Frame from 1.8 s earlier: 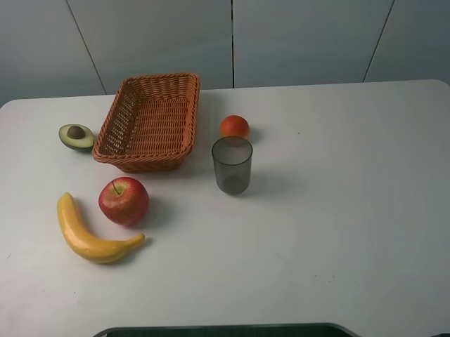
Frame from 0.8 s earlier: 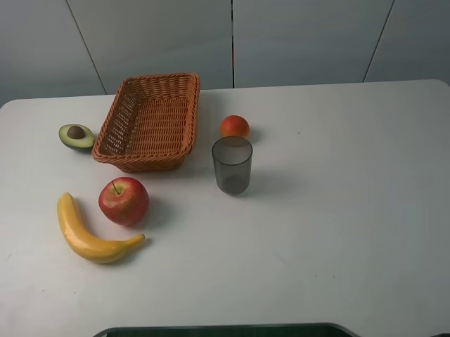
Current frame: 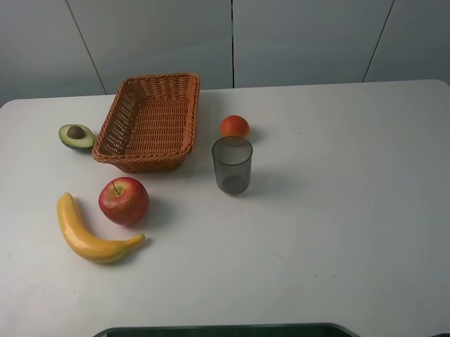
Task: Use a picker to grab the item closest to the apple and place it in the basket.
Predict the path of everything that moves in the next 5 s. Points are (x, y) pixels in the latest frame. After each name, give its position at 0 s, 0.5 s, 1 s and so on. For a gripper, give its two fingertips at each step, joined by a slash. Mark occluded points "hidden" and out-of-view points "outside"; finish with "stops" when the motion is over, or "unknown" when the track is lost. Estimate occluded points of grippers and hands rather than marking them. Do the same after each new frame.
yellow banana: (89, 240) (89, 240) (89, 240) (89, 240) (89, 240) (89, 240) (89, 240) (89, 240) (88, 241) (87, 242) (80, 250)
black robot gripper: outside outside outside (1, 189)/(0, 204) (39, 205)/(0, 220) (56, 198)/(5, 213) (66, 211)/(14, 228) (80, 212)/(32, 227) (84, 215)/(39, 230) (84, 220)/(42, 235) (80, 224)/(46, 234)

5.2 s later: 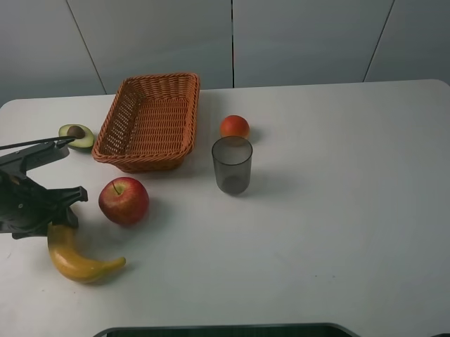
yellow banana: (73, 257) (72, 259) (51, 238) (29, 208) (31, 151) (45, 116) (54, 101) (87, 94) (101, 97) (111, 106) (121, 124)
black robot gripper: (76, 226)/(49, 232) (75, 227)/(47, 233) (57, 202)/(27, 207) (34, 166)/(3, 170) (37, 110)/(5, 115) (47, 78)/(16, 82) (55, 67)/(26, 72) (89, 61)/(63, 66) (101, 67)/(77, 70) (110, 78)/(89, 80) (115, 85)/(111, 74)

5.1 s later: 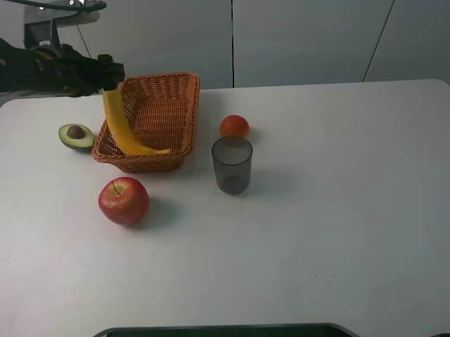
yellow banana: (124, 129) (144, 133) stops
black robot gripper: (116, 86)/(117, 72) (117, 86)/(124, 75) (108, 78)/(120, 70) (73, 63)/(101, 58) (0, 46)/(21, 39) outside outside outside outside outside outside

